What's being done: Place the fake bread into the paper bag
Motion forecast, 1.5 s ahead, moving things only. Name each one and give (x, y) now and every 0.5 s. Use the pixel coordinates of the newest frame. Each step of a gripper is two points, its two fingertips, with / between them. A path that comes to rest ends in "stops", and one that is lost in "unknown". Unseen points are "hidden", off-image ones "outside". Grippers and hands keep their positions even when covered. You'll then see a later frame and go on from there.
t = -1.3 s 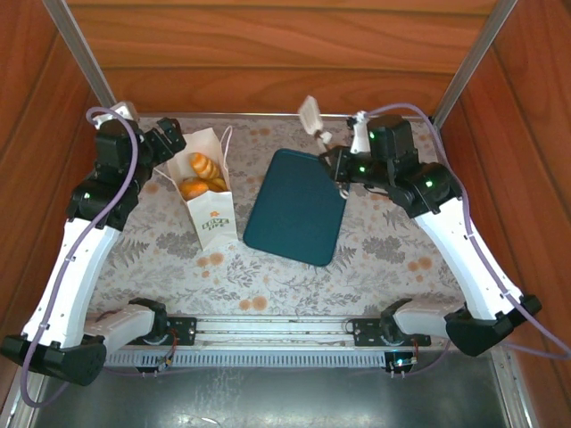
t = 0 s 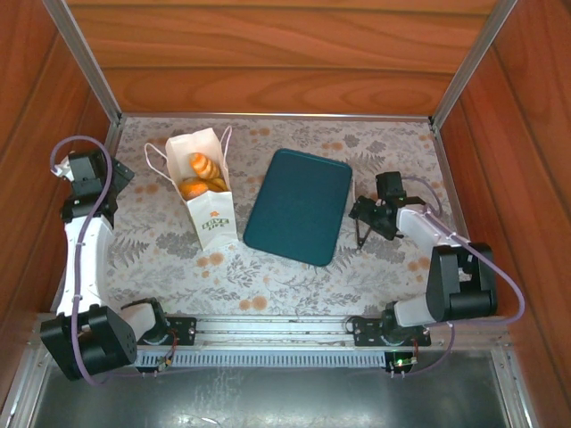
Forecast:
robot's left gripper: (90, 195)/(116, 168) (111, 200)/(143, 184) (130, 208)/(162, 200) (144, 193)/(175, 189)
robot's right gripper: (354, 213)/(379, 228) (379, 173)/(409, 188) (374, 192)/(404, 199) (366, 185)/(395, 187)

